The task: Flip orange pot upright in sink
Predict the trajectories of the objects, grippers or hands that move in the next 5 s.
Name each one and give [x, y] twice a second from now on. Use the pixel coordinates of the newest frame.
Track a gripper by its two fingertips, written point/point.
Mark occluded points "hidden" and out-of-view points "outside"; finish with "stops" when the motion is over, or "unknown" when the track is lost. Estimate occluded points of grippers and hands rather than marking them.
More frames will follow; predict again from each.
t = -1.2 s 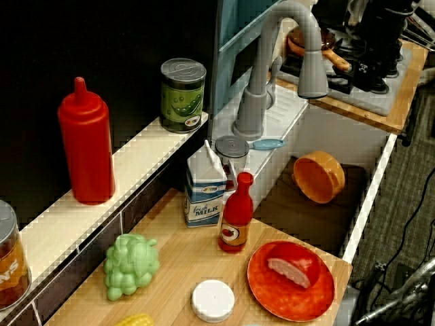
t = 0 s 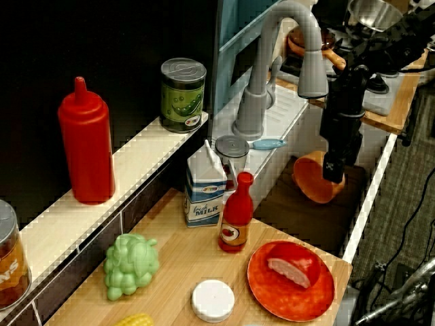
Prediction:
black robot gripper: [332, 181]/[350, 164] [332, 182]/[350, 163] [332, 184]/[351, 165] [332, 186]/[349, 167] [329, 186]/[344, 168] [327, 186]/[340, 168] [327, 185]/[339, 168] [327, 184]/[337, 168] [327, 182]/[337, 167] [335, 182]/[343, 172] [338, 179]/[345, 173]

